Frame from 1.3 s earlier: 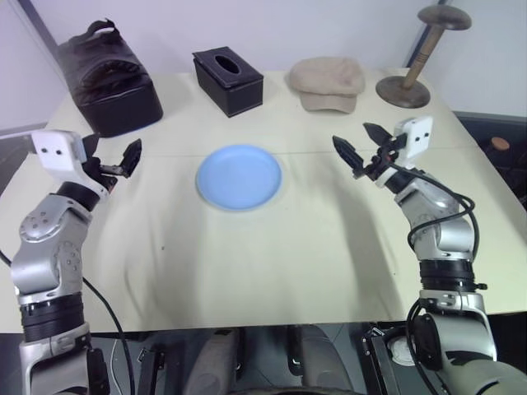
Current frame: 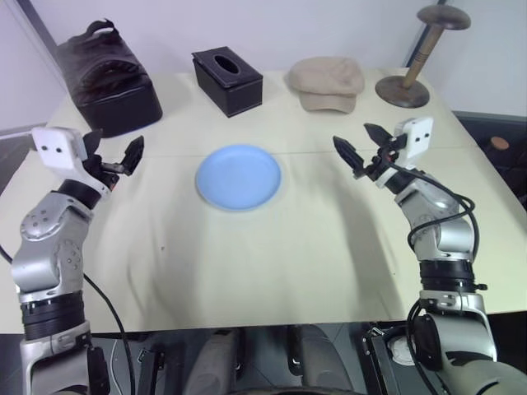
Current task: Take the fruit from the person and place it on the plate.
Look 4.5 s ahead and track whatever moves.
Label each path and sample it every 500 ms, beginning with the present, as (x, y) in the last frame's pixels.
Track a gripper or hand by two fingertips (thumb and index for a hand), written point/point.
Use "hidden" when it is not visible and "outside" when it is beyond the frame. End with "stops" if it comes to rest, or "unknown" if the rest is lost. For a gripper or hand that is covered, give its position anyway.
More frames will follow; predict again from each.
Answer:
green apple: hidden (485, 113) (359, 117) (330, 112) (327, 112) (324, 114) (303, 126) (242, 165) (227, 179) (217, 185)
left gripper: (102, 129)/(142, 135) (104, 129)/(144, 136) (104, 130)/(144, 136) (169, 131)/(197, 155) (191, 133)/(216, 161) (198, 135)/(223, 163) (196, 146)/(221, 172) (170, 176)/(198, 198) (144, 165)/(177, 183) (110, 156)/(148, 165)
right gripper: (333, 136)/(364, 123) (333, 136)/(365, 124) (333, 137)/(365, 124) (335, 137)/(365, 124) (326, 132)/(356, 119) (315, 125)/(345, 113) (289, 132)/(317, 118) (233, 170)/(254, 150) (266, 149)/(290, 129) (337, 130)/(368, 117)
person's hand: outside (501, 103)/(445, 114) (372, 103)/(318, 114) (343, 96)/(286, 106) (342, 95)/(283, 105) (341, 96)/(279, 106) (367, 109)/(316, 115) (467, 150)/(461, 147) (488, 151)/(496, 152) (478, 141)/(483, 142)

